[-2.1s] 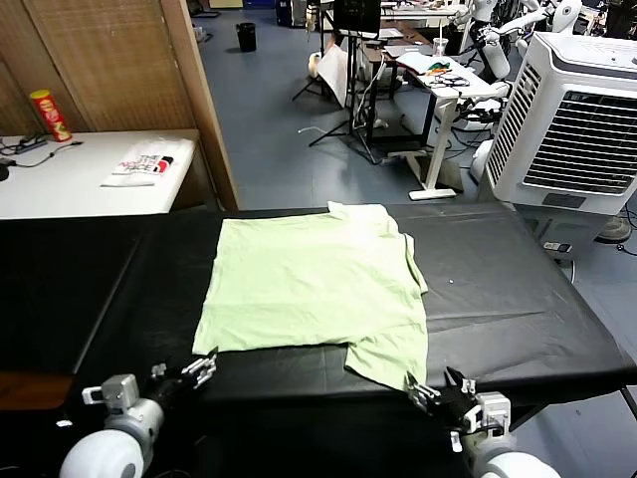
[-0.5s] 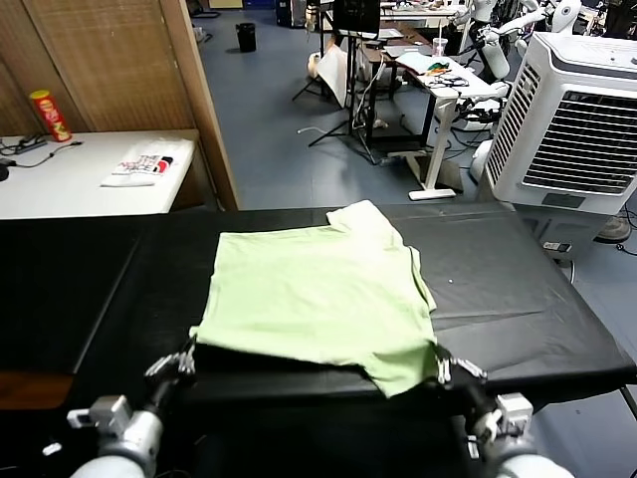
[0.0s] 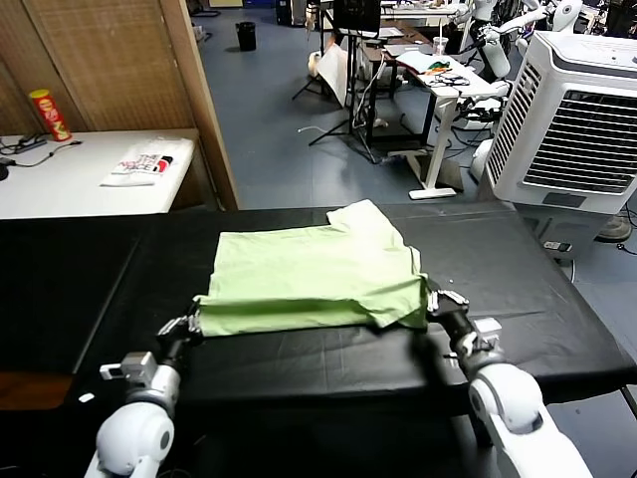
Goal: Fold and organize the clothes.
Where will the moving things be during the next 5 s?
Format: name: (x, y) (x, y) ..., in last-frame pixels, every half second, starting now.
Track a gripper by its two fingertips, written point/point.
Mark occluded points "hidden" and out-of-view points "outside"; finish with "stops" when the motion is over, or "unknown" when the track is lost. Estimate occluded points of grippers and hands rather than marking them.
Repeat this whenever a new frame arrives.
light green polo shirt: (318, 277) (315, 271) (315, 271) (315, 275) (316, 295) (316, 313) (312, 321) (312, 321) (312, 321) (312, 321) (310, 315)
robot's left gripper: (199, 303)/(202, 303) (195, 295)/(201, 295) (181, 313)/(216, 309) (199, 321)/(211, 319) (194, 332)/(197, 332) (183, 368)/(188, 369) (155, 338)/(197, 339) (187, 276)/(219, 272) (196, 264)/(226, 260) (211, 265)/(219, 264) (206, 252)/(209, 252)
robot's right gripper: (415, 265)/(412, 266) (425, 267)/(401, 275) (424, 304)/(397, 314) (415, 313)/(413, 314) (429, 339)/(426, 340) (442, 364)/(421, 372) (454, 269)/(416, 279) (424, 232)/(393, 236) (395, 238)/(367, 243) (376, 240)/(373, 241) (393, 231)/(391, 231)

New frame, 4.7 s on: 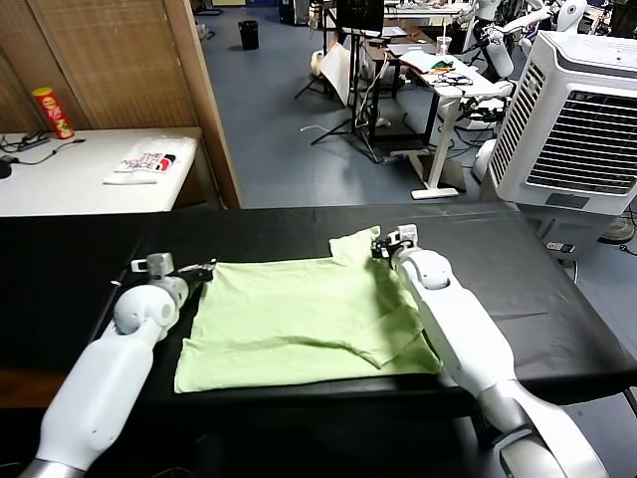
light green polo shirt: (312, 321) (309, 312) (309, 326) (309, 335) (309, 335) (309, 335) (307, 331) (306, 328) (307, 328) (307, 328) (240, 322)
robot's left gripper: (213, 260)/(216, 260) (202, 253)/(205, 253) (196, 284)/(199, 284) (195, 326)/(201, 327) (178, 311)/(213, 312) (192, 313)/(222, 309) (204, 303)/(207, 303) (181, 297)/(206, 297) (181, 323)/(215, 320) (198, 329)/(204, 329) (130, 309)/(135, 309)
robot's right gripper: (382, 233)/(380, 234) (403, 238)/(401, 238) (415, 290)/(412, 291) (417, 309)/(402, 314) (442, 269)/(406, 278) (423, 276)/(399, 279) (412, 277)/(410, 277) (431, 281)/(399, 285) (432, 289)/(397, 295) (431, 289)/(395, 295) (438, 288)/(401, 294)

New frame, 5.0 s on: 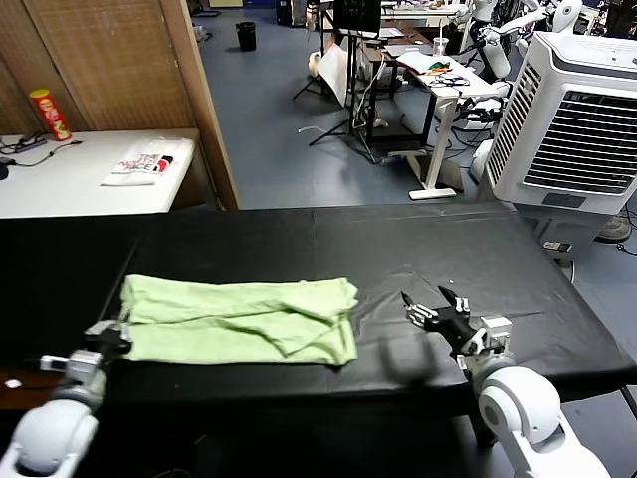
light green polo shirt: (240, 322) (254, 319) (267, 319) (275, 319) (275, 320) (275, 320) (274, 320) (268, 319) (214, 312) (144, 301) (160, 304)
robot's left gripper: (130, 309)/(135, 309) (196, 301)/(200, 301) (282, 301)/(286, 302) (305, 304)/(310, 304) (280, 295)/(314, 293) (202, 304)/(236, 301) (212, 317)/(236, 304) (225, 311)/(227, 309) (176, 298)/(179, 298) (87, 260)/(92, 261) (155, 279)/(160, 280)
robot's right gripper: (438, 288)/(401, 294) (448, 297)/(410, 303) (447, 309)/(409, 314) (435, 308)/(398, 314) (383, 293)/(348, 306) (360, 304)/(328, 320) (377, 296)/(343, 311) (381, 297)/(346, 312) (390, 301)/(354, 315) (384, 305)/(348, 320) (389, 312)/(351, 327)

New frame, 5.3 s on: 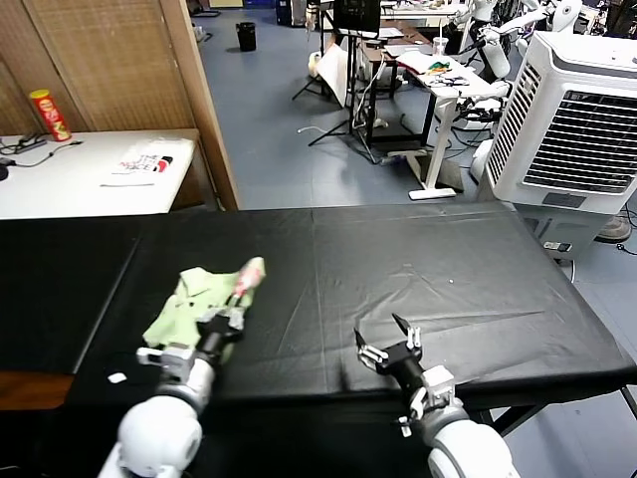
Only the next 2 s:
light green polo shirt: (203, 312) (224, 322) (227, 324) (249, 312) (277, 298)
robot's left gripper: (231, 292)/(235, 293) (249, 293)/(286, 300) (221, 302)/(260, 307) (206, 304)/(246, 307) (193, 305)/(234, 307)
robot's right gripper: (390, 317)/(353, 332) (361, 321)/(326, 333) (315, 302)/(286, 303) (297, 287)/(295, 288) (350, 254)/(336, 264)

